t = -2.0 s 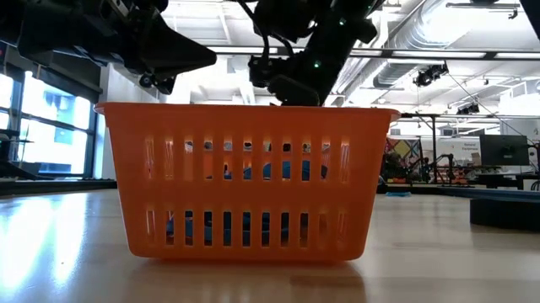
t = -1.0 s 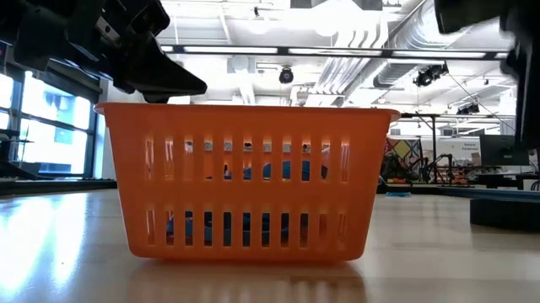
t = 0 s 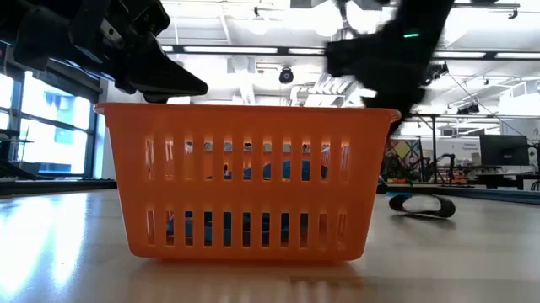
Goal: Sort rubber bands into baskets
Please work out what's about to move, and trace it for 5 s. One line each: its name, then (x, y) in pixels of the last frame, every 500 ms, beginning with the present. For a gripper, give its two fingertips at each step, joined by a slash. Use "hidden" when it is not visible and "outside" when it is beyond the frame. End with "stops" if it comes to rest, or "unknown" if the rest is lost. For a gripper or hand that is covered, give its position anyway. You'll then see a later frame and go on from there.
robot's left gripper: (206, 88)/(206, 88) (207, 93)/(207, 92) (206, 96)/(206, 96) (206, 96)/(206, 96) (206, 96)/(206, 96) (206, 96)/(206, 96) (209, 100)/(209, 99) stops
robot's right gripper: (369, 166)/(369, 165) (311, 143)/(311, 143) (373, 138)/(373, 138) (399, 163)/(406, 162) (402, 198)/(411, 193) (398, 193)/(398, 193) (302, 131)/(302, 131) (281, 132)/(281, 132) (278, 153)/(278, 153) (274, 166)/(278, 166) (290, 148)/(291, 148)

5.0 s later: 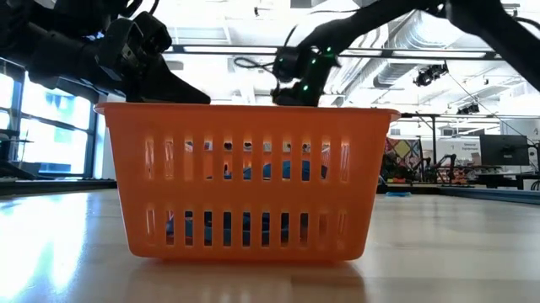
blue rubber band: (398, 194) (398, 194) (398, 194) (398, 194) (382, 187) (349, 163) (313, 134) (276, 105) (277, 132) (287, 173) (295, 206)
robot's left gripper: (210, 101)/(210, 101) (210, 101)/(210, 101) (209, 102)/(209, 102) (209, 105)/(209, 105) (208, 106)/(208, 106) (208, 106)/(208, 106) (208, 106)/(208, 106) (207, 108)/(207, 108) (206, 110)/(206, 110) (163, 138)/(163, 138) (15, 153)/(14, 153)
robot's right gripper: (290, 148)/(291, 148) (330, 157)/(330, 157) (387, 185)/(393, 185) (390, 197)/(401, 196) (374, 187)/(375, 188) (340, 150)/(340, 150) (314, 68)/(314, 68) (267, 85)/(267, 85) (278, 31)/(277, 75) outside (372, 5)/(372, 5)

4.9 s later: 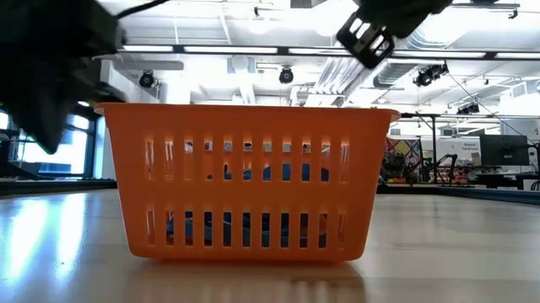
blue rubber band: hidden hidden hidden hidden hidden hidden (174, 68) (236, 96) (240, 122) (245, 148) (247, 164)
robot's left gripper: (59, 152)/(58, 152) outside outside outside outside outside (182, 73)/(182, 73) (237, 97)/(237, 97) (247, 109)/(237, 104) (270, 88)/(246, 77) (250, 35)/(235, 14)
robot's right gripper: (366, 18)/(365, 18) outside outside outside outside outside outside outside outside outside outside

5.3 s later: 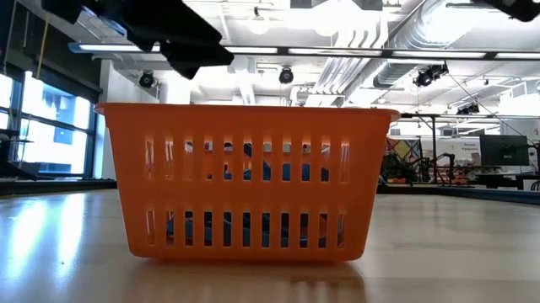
wide black rubber band: hidden hidden hidden hidden hidden hidden hidden (443, 97) (318, 100) hidden hidden
robot's left gripper: (231, 55)/(219, 38) (226, 65)/(214, 48) (225, 67)/(213, 51) (220, 77)/(208, 62) (217, 82)/(204, 69) (216, 84)/(203, 71) (211, 88)/(201, 81) (208, 83)/(207, 82) (214, 86)/(214, 86) stops
robot's right gripper: outside outside outside outside outside outside outside (434, 92)/(434, 92) (311, 108)/(311, 108) (294, 141)/(294, 141) (288, 152)/(288, 152)

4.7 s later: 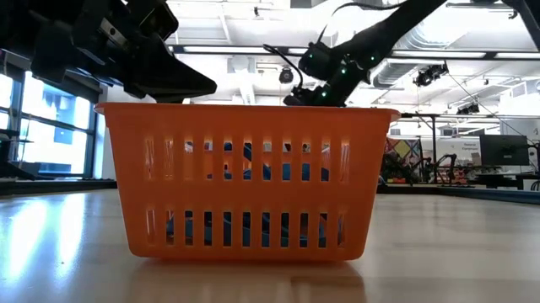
robot's left gripper: (215, 87)/(215, 87) (217, 88)/(217, 88) (217, 88)/(217, 88) (216, 89)/(216, 89) (216, 89)/(216, 89) (197, 92)/(197, 92) (149, 76)/(149, 76) (86, 81)/(86, 81) outside outside outside
robot's right gripper: (294, 148)/(294, 148) (281, 159)/(281, 159) (284, 165)/(284, 165) (282, 173)/(287, 174) (276, 157)/(286, 161) (264, 124)/(264, 124) (233, 113)/(233, 113) (261, 99)/(261, 99) (294, 75)/(294, 75) stops

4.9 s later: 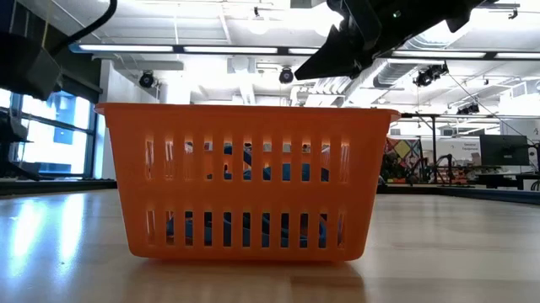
orange rubber band: hidden hidden (45, 143) (173, 103) hidden hidden hidden hidden hidden hidden hidden
robot's left gripper: outside outside (53, 143)/(53, 143) (201, 102)/(201, 102) (271, 122)/(271, 122) (277, 162)/(277, 162) (278, 166)/(278, 166) (303, 135)/(304, 135) (297, 91)/(297, 90) (264, 76)/(264, 76) (254, 84)/(254, 84)
robot's right gripper: (297, 76)/(297, 76) (298, 78)/(298, 78) (299, 80)/(299, 80) (304, 85)/(304, 85) (326, 69)/(326, 69) (344, 69)/(344, 69) (347, 66)/(347, 66) (356, 58)/(356, 58) (395, 45)/(395, 45) (484, 77)/(484, 77) outside

